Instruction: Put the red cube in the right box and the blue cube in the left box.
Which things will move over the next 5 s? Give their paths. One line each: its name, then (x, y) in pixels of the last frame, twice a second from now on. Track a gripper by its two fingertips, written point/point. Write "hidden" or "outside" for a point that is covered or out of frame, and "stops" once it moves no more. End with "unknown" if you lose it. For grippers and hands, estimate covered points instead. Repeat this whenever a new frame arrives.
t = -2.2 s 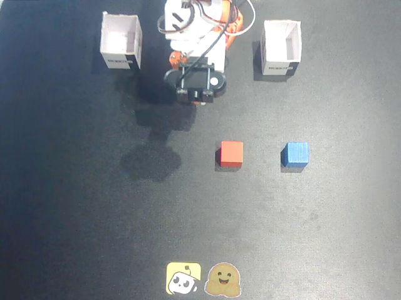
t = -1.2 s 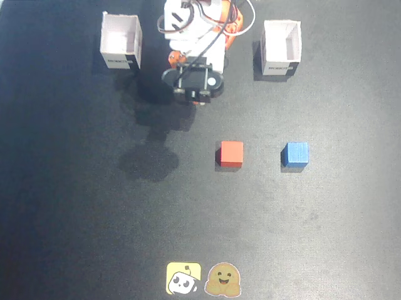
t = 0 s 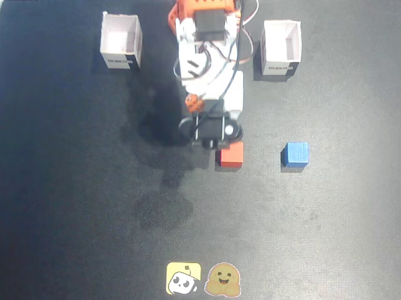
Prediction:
red cube: (232, 154) (232, 154) (232, 154) (232, 154) (232, 154) (231, 153) (219, 146) (174, 120) (136, 94) (119, 72) (109, 49)
gripper: (221, 138)/(213, 138) (237, 153)/(214, 153) (243, 157)/(218, 157) (247, 160)/(221, 160) (248, 159)/(223, 159) (248, 159)/(231, 158) (237, 146)/(220, 146) (185, 129)/(167, 126) (150, 105)/(134, 98) (128, 85)/(114, 74) (117, 62)/(106, 49)

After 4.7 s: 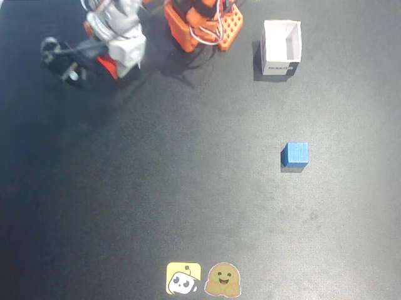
red cube: (112, 64) (109, 40) (109, 26) (112, 26) (124, 38) hidden hidden (124, 38) stops
gripper: (121, 76)/(109, 64) (114, 53)/(104, 39) (113, 38)/(106, 23) (113, 37)/(104, 15) (112, 39)/(111, 38) (139, 82)/(139, 82) (190, 91)/(190, 91) (208, 99)/(208, 99) (218, 100)/(218, 100) (251, 115)/(251, 115) (279, 135)/(274, 136)

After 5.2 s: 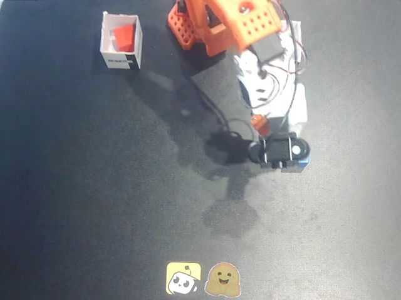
blue cube: (296, 154) (296, 154) hidden (296, 154) (296, 154) (296, 153) (287, 129) (276, 95) (288, 62) (295, 42) (293, 30)
gripper: (287, 145)/(276, 146) (298, 152)/(276, 154) (307, 146)/(284, 147) (316, 151)/(290, 153) (311, 157)/(289, 158) (308, 158)/(291, 158) (297, 133)/(280, 133) (278, 95)/(260, 94) (296, 64)/(278, 68) (303, 39)/(286, 46) (294, 30)/(278, 39)

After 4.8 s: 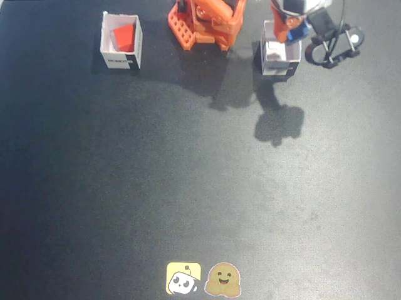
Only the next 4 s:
blue cube: (296, 31) (289, 30) (283, 46) stops
gripper: (298, 32)/(283, 40) (293, 29)/(277, 38) (295, 30)/(278, 40) (293, 46)/(293, 47) (239, 103)/(239, 103) (200, 107)/(200, 107) (203, 100)/(203, 100) (207, 103)/(207, 103) (207, 103)/(207, 103)

